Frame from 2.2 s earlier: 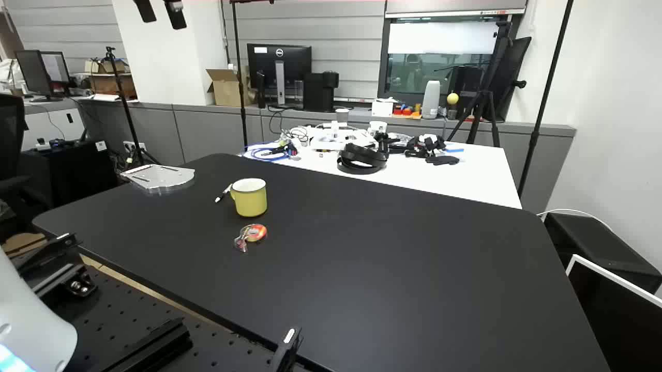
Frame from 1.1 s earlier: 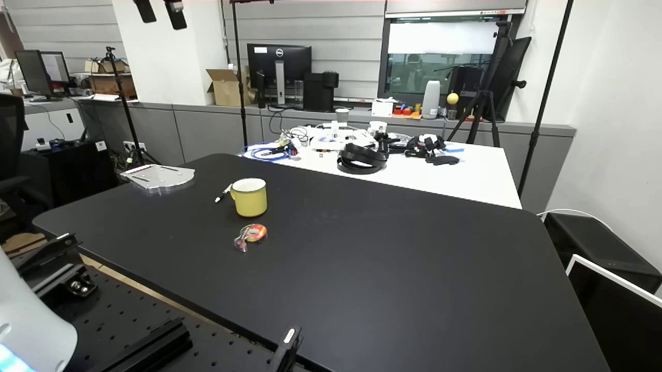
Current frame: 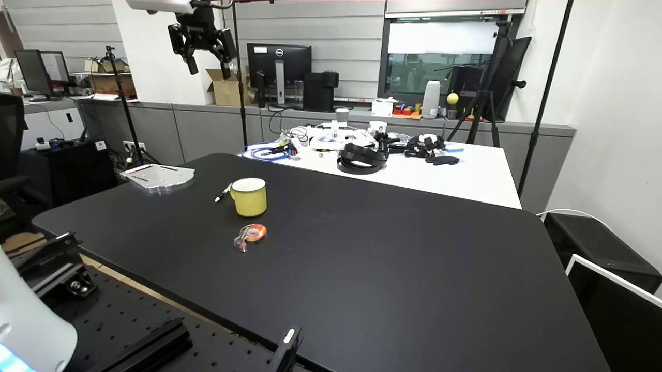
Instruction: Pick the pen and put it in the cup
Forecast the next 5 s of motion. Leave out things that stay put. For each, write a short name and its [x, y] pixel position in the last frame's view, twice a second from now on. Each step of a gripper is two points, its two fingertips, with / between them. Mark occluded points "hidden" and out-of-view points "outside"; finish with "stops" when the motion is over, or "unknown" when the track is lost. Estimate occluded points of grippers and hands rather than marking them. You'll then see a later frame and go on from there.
gripper: [227, 77]/[196, 73] [226, 100]/[197, 97] [227, 100]/[198, 97] [234, 105]/[205, 102] [245, 127]/[218, 125] [235, 144]/[208, 142] [238, 153]/[212, 152] [239, 165]/[214, 163] [239, 173]/[214, 172] [243, 181]/[219, 180] [244, 184]/[220, 184]

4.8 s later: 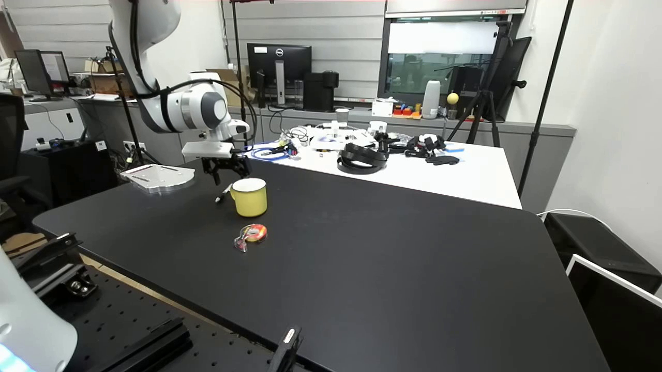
black and white marker pen: [224, 192] [224, 192] [224, 192] [224, 192] [225, 192] [228, 191] [238, 182] [248, 164] [250, 152] [237, 137] [228, 142]
gripper: [244, 184]/[220, 183] [243, 186]/[219, 185] [240, 187]/[216, 187] [238, 189]/[214, 189] [233, 193]/[220, 193] [229, 192]/[226, 192] [243, 184]/[240, 184] [251, 162]/[248, 162] [252, 151]/[249, 150] [240, 139]/[238, 138] [230, 145]/[228, 143]

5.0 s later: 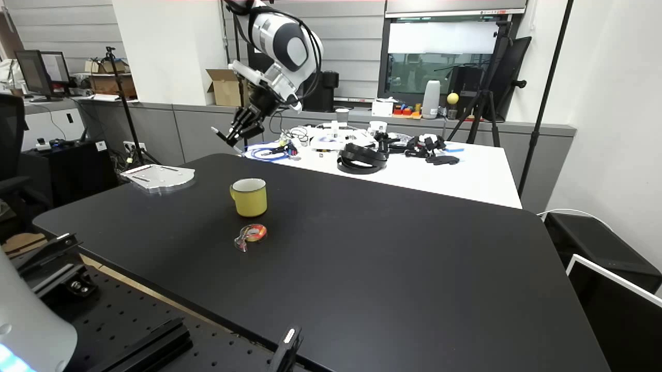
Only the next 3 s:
black and white marker pen: [228, 142] [231, 149] [235, 158] [241, 168] [244, 193] [240, 190] [245, 194]
gripper: [230, 145]/[228, 143] [232, 153]/[231, 151] [234, 163]/[233, 161] [242, 174]/[242, 171] [244, 176]/[241, 168] [239, 154]/[232, 138] [227, 127]/[214, 111]

